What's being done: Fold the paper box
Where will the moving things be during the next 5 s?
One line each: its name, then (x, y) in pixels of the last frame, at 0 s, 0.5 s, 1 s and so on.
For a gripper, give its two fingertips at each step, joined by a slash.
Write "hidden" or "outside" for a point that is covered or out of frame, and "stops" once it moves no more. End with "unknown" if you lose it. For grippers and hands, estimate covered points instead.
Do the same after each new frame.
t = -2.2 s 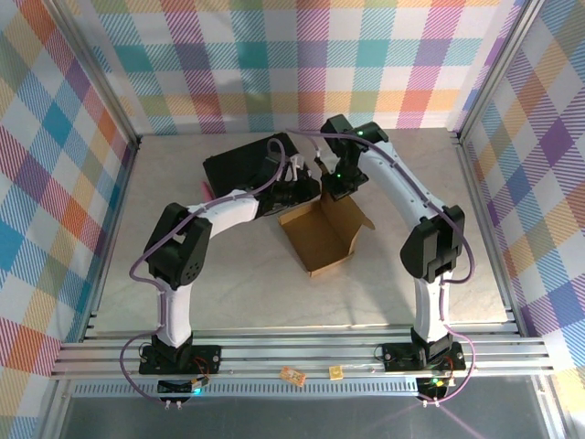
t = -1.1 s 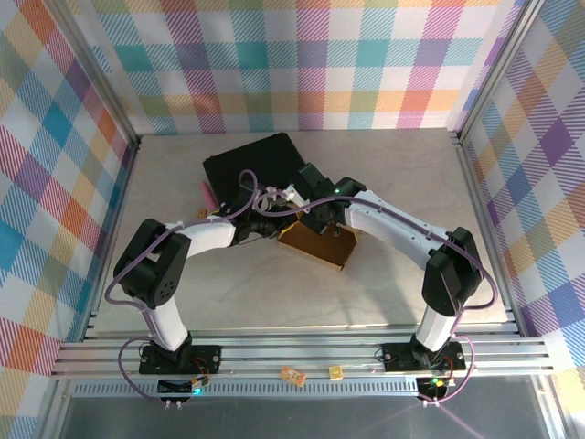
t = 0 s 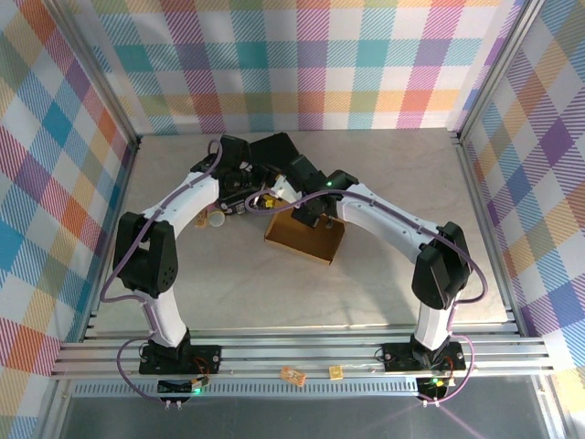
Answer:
brown cardboard box: (307, 232) (309, 233) (311, 234) (312, 232) (318, 234) (324, 232) (329, 230) (328, 230) (326, 230) (324, 231) (320, 235)
robot's left gripper: (276, 198)/(283, 181) (278, 205)/(283, 192) (282, 209)/(285, 190) (284, 209)/(285, 192) (287, 205)/(287, 203) (294, 209)/(294, 209) (295, 206)/(295, 205) (294, 207)/(295, 206) (295, 207)/(295, 206) (293, 206)/(293, 205) (288, 231)/(293, 223)
robot's right gripper: (304, 208)/(305, 207) (304, 210)/(304, 209) (304, 211)/(304, 211) (306, 212)/(306, 211) (306, 211)/(306, 209) (300, 214)/(310, 198) (395, 156)/(418, 170) (362, 189)/(371, 207) (355, 209)/(363, 227) (350, 208)/(354, 218) (354, 223)/(358, 228)

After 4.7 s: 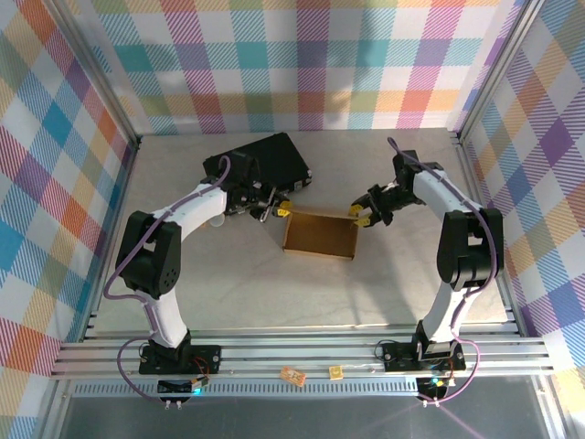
brown cardboard box: (321, 233) (320, 236) (315, 245) (314, 246) (314, 245) (314, 242) (312, 241) (309, 239) (307, 238) stops
robot's left gripper: (291, 210)/(291, 209) (284, 236)/(290, 228) (276, 254)/(285, 247) (275, 254)/(283, 249) (278, 251)/(282, 249) (278, 249)/(280, 248) (275, 248)/(276, 247) (273, 247)/(274, 247) (270, 246)/(270, 245) (269, 246)/(269, 246) (256, 241)/(267, 236)
robot's right gripper: (351, 214)/(355, 221) (353, 228)/(358, 232) (353, 238)/(359, 242) (347, 241)/(361, 248) (343, 237)/(356, 244) (339, 230)/(355, 241) (339, 224)/(353, 237) (329, 227)/(342, 239) (329, 229)/(339, 241) (325, 230)/(336, 243) (322, 225)/(328, 234)

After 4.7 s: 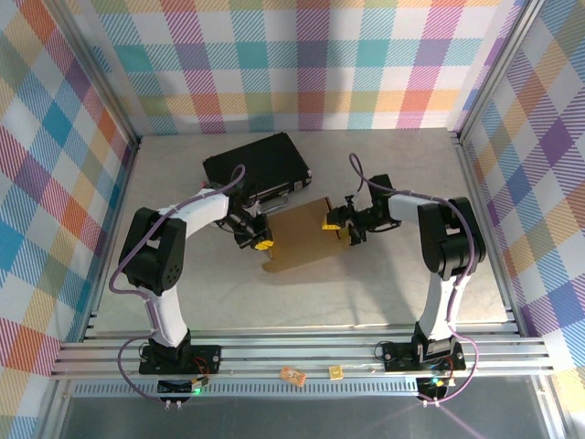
brown cardboard box: (303, 235) (306, 234) (309, 234) (312, 233) (314, 232) (316, 230) (314, 231) (306, 239) (298, 243) stops
robot's left gripper: (267, 246)/(270, 245) (247, 215)/(261, 210) (275, 209)/(290, 229) (285, 226)/(291, 260) (288, 225)/(295, 253) (291, 228)/(296, 242) (292, 230)/(295, 241) (283, 247)/(286, 257) (275, 245)/(279, 253) stops
robot's right gripper: (322, 228)/(330, 238) (324, 221)/(329, 232) (333, 222)/(338, 235) (339, 226)/(343, 238) (339, 226)/(343, 239) (339, 224)/(343, 236) (340, 210)/(348, 231) (371, 178)/(383, 186) (345, 221)/(353, 207) (333, 219)/(337, 206) (329, 217)/(330, 215)

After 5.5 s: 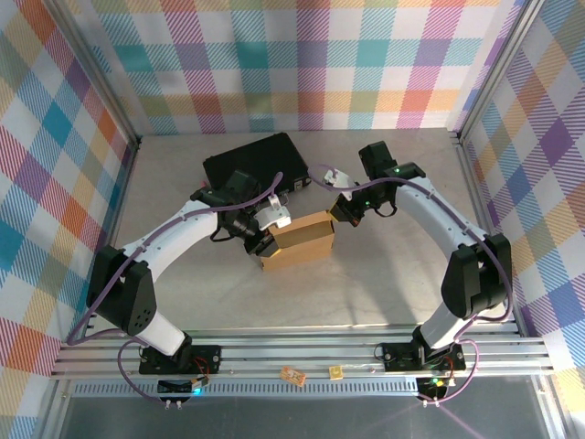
robot's left gripper: (273, 243)/(277, 250) (275, 242)/(278, 248) (275, 241)/(277, 247) (276, 239)/(279, 244) (275, 237)/(279, 243) (274, 234)/(280, 241) (268, 229)/(280, 238) (246, 214)/(260, 208) (262, 229)/(263, 213) (275, 230)/(277, 215) (278, 230)/(279, 221)

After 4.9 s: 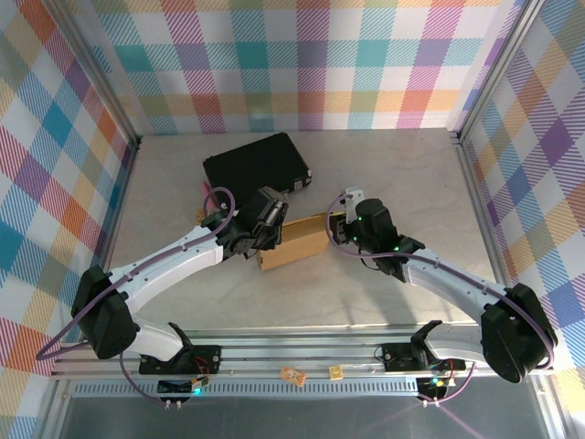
brown cardboard box: (294, 241) (294, 241) (294, 240) (294, 240) (294, 239) (292, 239) (292, 235) (290, 228) (286, 219) (283, 209) (282, 202)
robot's left gripper: (278, 229)/(279, 219) (277, 229)/(278, 225) (277, 227)/(277, 225) (276, 226)/(276, 224) (275, 225)/(275, 224) (273, 223)/(273, 222) (274, 225)/(275, 216) (270, 224)/(271, 206) (229, 206)/(237, 196) (230, 206)/(245, 209) (231, 189)/(247, 195)
robot's right gripper: (331, 218)/(331, 218) (330, 219)/(330, 219) (330, 230)/(340, 228) (338, 219)/(359, 232) (324, 216)/(330, 244) (316, 217)/(319, 241) (318, 215)/(321, 234) (316, 211)/(319, 228) (315, 205)/(317, 220) (312, 197)/(314, 211) (311, 188)/(313, 201)

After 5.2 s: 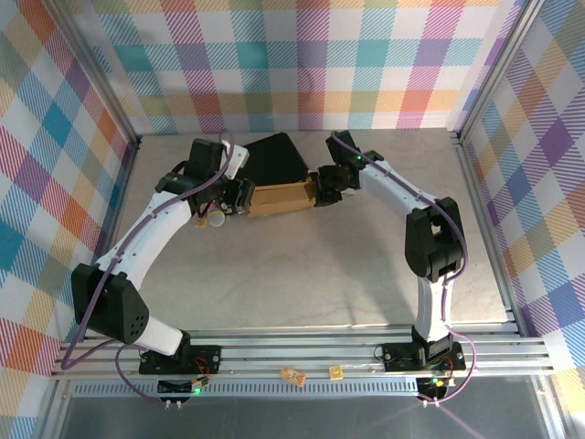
brown cardboard box: (282, 199) (301, 208) (323, 223) (322, 221) (321, 219) (320, 218) (319, 217) (320, 215) stops
robot's left gripper: (226, 178)/(248, 188) (235, 168)/(255, 176) (270, 201)/(286, 211) (276, 206)/(287, 215) (281, 208)/(287, 214) (280, 209)/(285, 213) (280, 211)/(282, 213) (285, 210)/(286, 210) (288, 206)/(288, 206) stops
robot's right gripper: (311, 188)/(313, 200) (327, 194)/(330, 206) (354, 211)/(358, 223) (350, 207)/(354, 218) (348, 205)/(352, 216) (349, 204)/(353, 215) stops

